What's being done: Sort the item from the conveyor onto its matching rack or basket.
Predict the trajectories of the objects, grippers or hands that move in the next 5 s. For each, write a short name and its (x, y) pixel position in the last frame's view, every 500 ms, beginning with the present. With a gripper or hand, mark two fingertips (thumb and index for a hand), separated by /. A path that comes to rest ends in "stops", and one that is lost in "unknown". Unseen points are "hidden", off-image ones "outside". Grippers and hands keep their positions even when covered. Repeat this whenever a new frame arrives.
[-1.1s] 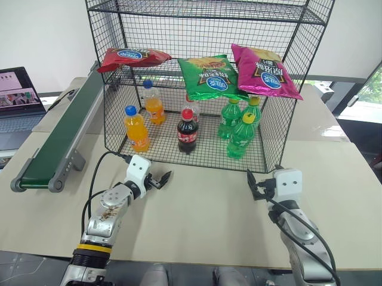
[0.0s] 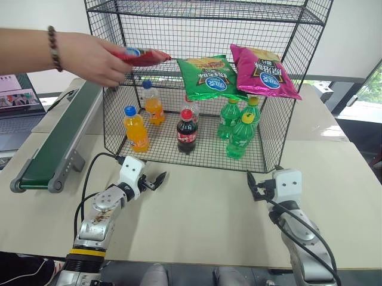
red chip bag: (133, 58) (116, 61) (94, 71) (84, 84) (75, 97) (62, 116) (47, 137) (36, 158) (37, 147) (70, 95) (110, 56)
left gripper: (167, 172)/(137, 164) (166, 171)/(136, 164) (155, 169)/(128, 164) (107, 162)/(90, 166) (59, 154)/(52, 168) (33, 154)/(34, 172) (15, 155)/(24, 174) (15, 156)/(20, 174) (27, 149)/(27, 155) (65, 86)/(64, 92) (106, 46)/(106, 52)
right gripper: (247, 170)/(276, 166) (246, 171)/(275, 166) (241, 172)/(268, 164) (218, 174)/(238, 154) (196, 175)/(209, 144) (189, 176)/(198, 141) (187, 175)/(196, 138) (188, 173)/(196, 134) (190, 171)/(200, 132) (200, 159)/(218, 127) (201, 134)/(227, 104)
human hand: (127, 51)/(131, 68) (103, 55)/(109, 68) (83, 67)/(90, 77) outside outside outside outside outside outside outside outside

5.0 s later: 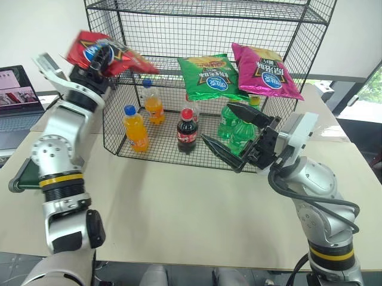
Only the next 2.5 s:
red chip bag: (110, 56) (138, 57) (134, 57) (131, 59) (129, 60) (127, 60)
left gripper: (106, 46)/(106, 52) (133, 47)/(132, 53) (131, 46)/(131, 55) (130, 54)/(130, 76) (152, 123)/(142, 130) (171, 164)/(142, 157)
right gripper: (201, 134)/(227, 104) (201, 132)/(228, 104) (200, 136)/(227, 110) (199, 140)/(225, 113) (214, 151)/(239, 133) (234, 169)/(261, 162)

